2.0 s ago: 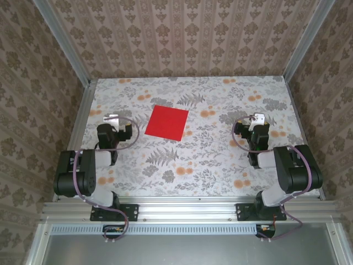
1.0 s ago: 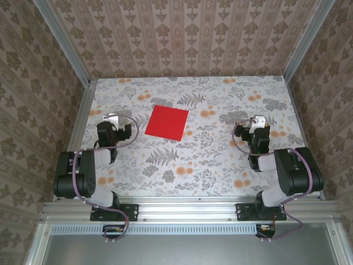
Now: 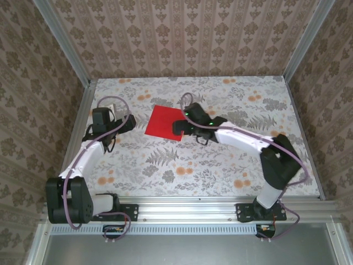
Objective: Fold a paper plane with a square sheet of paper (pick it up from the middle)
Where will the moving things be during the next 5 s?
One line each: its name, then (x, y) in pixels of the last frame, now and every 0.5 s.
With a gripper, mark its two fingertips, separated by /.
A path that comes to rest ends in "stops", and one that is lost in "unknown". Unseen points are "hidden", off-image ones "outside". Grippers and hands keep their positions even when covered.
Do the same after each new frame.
red square paper sheet: (167, 123) (167, 123) (174, 130) (183, 132) (183, 132) (187, 145) stops
robot's left gripper: (115, 122)/(132, 116) (115, 125)/(132, 118) (119, 125)/(136, 118) (131, 130)/(147, 124) (132, 135)/(147, 126) (129, 136)/(143, 126) (129, 138)/(144, 127) (129, 138)/(144, 128) (130, 138)/(144, 128) (130, 139)/(145, 128) (141, 139)/(155, 131)
robot's right gripper: (177, 127)/(195, 126) (162, 137)/(176, 136) (172, 147)/(186, 145) (184, 138)/(201, 137) (173, 136)/(187, 135) (182, 155)/(197, 146) (179, 143)/(197, 138) (180, 147)/(198, 143) (181, 147)/(196, 145) stops

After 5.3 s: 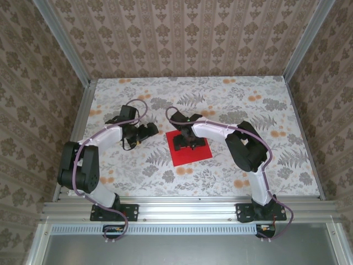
red square paper sheet: (189, 146) (189, 146) (190, 145) (186, 142) (180, 141) (183, 149) (184, 150) (184, 149) (184, 148) stops
robot's left gripper: (143, 140)/(157, 131) (142, 139)/(156, 129) (142, 139)/(156, 129) (143, 142)/(156, 131) (153, 139)/(166, 131) (169, 143)/(177, 138) (174, 151)/(181, 147) (177, 155)/(185, 148) (179, 154)/(182, 150) (178, 152)/(178, 151) (178, 149)/(179, 149)
robot's right gripper: (180, 147)/(198, 144) (178, 138)/(196, 135) (179, 138)/(193, 136) (184, 137)/(189, 138) (179, 127)/(183, 130) (184, 140)/(190, 142) (185, 140)/(191, 143) (185, 138)/(190, 142) (185, 137)/(190, 141) (185, 137)/(190, 141) (191, 136)/(201, 141)

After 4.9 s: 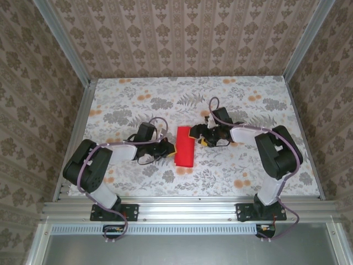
robot's left gripper: (178, 150)/(178, 150) (182, 149)/(182, 149) (181, 151)/(181, 151) (174, 149)/(180, 145) (170, 149)/(176, 145) (167, 149)/(173, 144) (167, 149)/(173, 145) (174, 150)/(178, 148) (178, 149)/(181, 147) (183, 148)/(185, 147) (185, 150)/(187, 149)
robot's right gripper: (190, 136)/(199, 141) (191, 145)/(202, 148) (190, 146)/(198, 147) (193, 147)/(200, 148) stops

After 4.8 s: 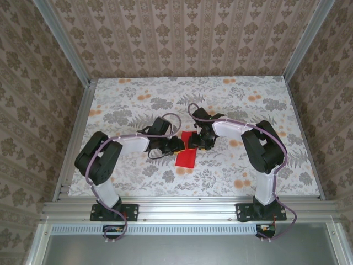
robot's right gripper: (192, 148)/(200, 149) (192, 148)/(200, 149) (191, 148)/(200, 149) (193, 144)/(200, 145) (187, 148)/(189, 148) (189, 153)/(192, 153) (190, 153)/(193, 154) (190, 159)/(192, 159) (189, 165)/(191, 166) (190, 167)/(192, 167) (189, 142)/(191, 142)

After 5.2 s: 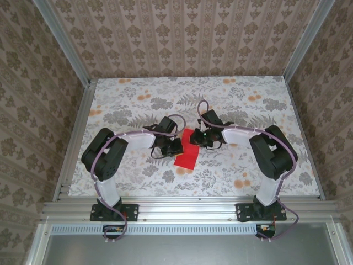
robot's right gripper: (191, 142)/(193, 143) (193, 141)/(195, 142) (191, 141)/(193, 142) (193, 148)/(195, 149) (192, 144)/(194, 145) (192, 140)/(194, 141) (194, 134)/(196, 135) (195, 129)/(197, 131) (197, 125)/(199, 126) (192, 152)/(194, 152) (191, 155)/(192, 155)

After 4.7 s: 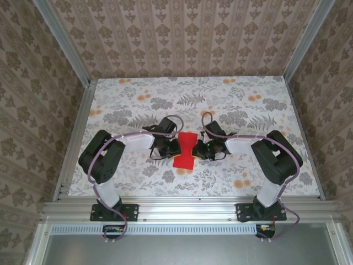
robot's left gripper: (180, 153)/(182, 153) (183, 141)/(186, 139) (190, 132)/(192, 131) (192, 133)/(194, 132) stops
robot's right gripper: (193, 155)/(194, 155) (191, 153)/(192, 153) (194, 145)/(195, 146) (194, 148)/(196, 149) (188, 146)/(189, 146) (189, 150)/(191, 150) (196, 164)/(197, 164) (188, 142)/(189, 143) (189, 148)/(189, 148) (194, 159)/(194, 159) (201, 168)/(202, 169)

